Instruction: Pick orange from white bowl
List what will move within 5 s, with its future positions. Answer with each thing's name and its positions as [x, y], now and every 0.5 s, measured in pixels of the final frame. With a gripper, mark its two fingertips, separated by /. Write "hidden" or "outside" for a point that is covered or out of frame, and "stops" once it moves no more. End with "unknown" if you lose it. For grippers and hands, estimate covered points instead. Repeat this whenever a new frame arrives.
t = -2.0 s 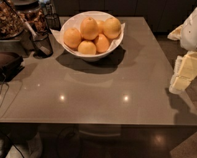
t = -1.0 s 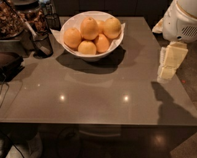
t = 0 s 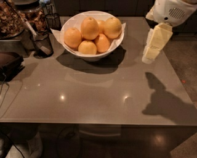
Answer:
robot gripper: [147, 61]/[147, 17] [139, 53]/[140, 11] [131, 47]/[132, 8] [122, 42]/[124, 6] [113, 37]/[116, 4] [105, 35]/[108, 5] [98, 33]/[100, 6] [96, 32]/[97, 6] [93, 31]/[94, 8] [91, 32]/[91, 9] [90, 34]/[90, 11]

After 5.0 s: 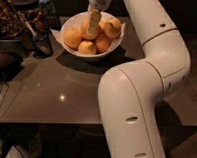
large orange: [89, 28] [89, 28] [89, 28] [89, 28] [90, 28] [90, 27] [89, 25] [88, 23] [87, 23] [86, 24] [85, 26]
robot gripper: [90, 34]/[90, 11] [90, 35]/[90, 13] [89, 38]/[90, 15] [89, 38]/[90, 18] [89, 36]/[90, 19] [89, 35]/[90, 19] [88, 32]/[89, 17] [88, 31]/[88, 15] [87, 31]/[87, 15] [86, 31]/[86, 15] [84, 33]/[86, 18]

